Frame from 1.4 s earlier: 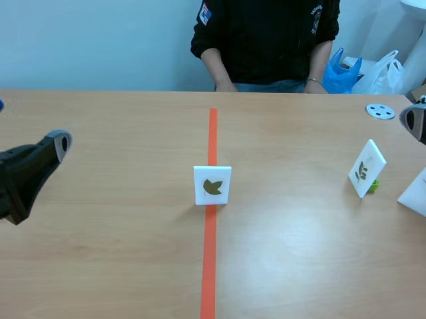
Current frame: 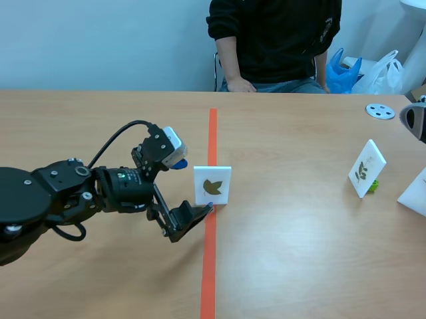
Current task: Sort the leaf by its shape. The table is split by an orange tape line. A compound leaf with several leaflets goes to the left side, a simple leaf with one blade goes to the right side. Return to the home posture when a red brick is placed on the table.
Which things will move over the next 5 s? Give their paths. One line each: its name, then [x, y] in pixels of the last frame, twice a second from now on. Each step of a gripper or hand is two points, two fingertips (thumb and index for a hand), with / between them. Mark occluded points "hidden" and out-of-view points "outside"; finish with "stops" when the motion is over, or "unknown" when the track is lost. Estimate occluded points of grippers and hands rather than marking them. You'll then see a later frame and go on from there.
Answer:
white card with a three-lobed leaf: [212, 185] [212, 185] [212, 185] [213, 185] [181, 174] [101, 156] [32, 179] [4, 201] [6, 214] stops
left gripper: [212, 207]/[184, 163] [214, 201]/[194, 168] [217, 196]/[203, 173] [216, 190]/[208, 178] [183, 175]/[180, 171] [107, 159]/[103, 154] [40, 181]/[36, 177] [8, 203]/[5, 199] [13, 212]/[8, 208] [18, 193]/[4, 177] [28, 145]/[0, 120]
hand on the left: [256, 90]/[250, 96] [250, 90]/[246, 95] [244, 89]/[241, 94] [244, 88]/[241, 94] [246, 88]/[243, 94] [247, 88]/[244, 94] [247, 88]/[244, 94] [247, 88]/[244, 94] [247, 88]/[244, 94] [247, 88]/[244, 94] [268, 87]/[265, 93]

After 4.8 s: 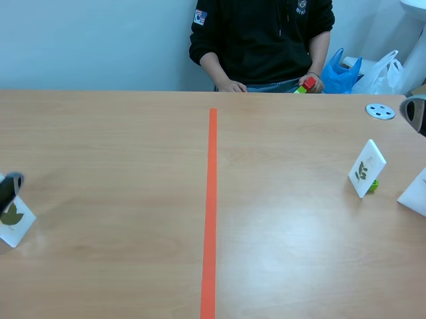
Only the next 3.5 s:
red and green brick flower: [306, 86] [299, 90] [273, 95] [226, 141] [210, 192] stops
left gripper: [19, 178]/[0, 153] [42, 94]/[0, 70] [51, 104]/[0, 79] stops
hand on the left: [248, 88]/[244, 94] [299, 84]/[295, 92] [268, 93]/[264, 107] [235, 142]/[206, 154] [240, 187]/[192, 181] [241, 151]/[209, 151] [241, 116]/[226, 120] [242, 94]/[236, 102]
hand on the right: [300, 83]/[309, 92] [293, 82]/[306, 91] [301, 87]/[310, 96] [314, 97]/[321, 104] outside outside outside [318, 98]/[326, 105]

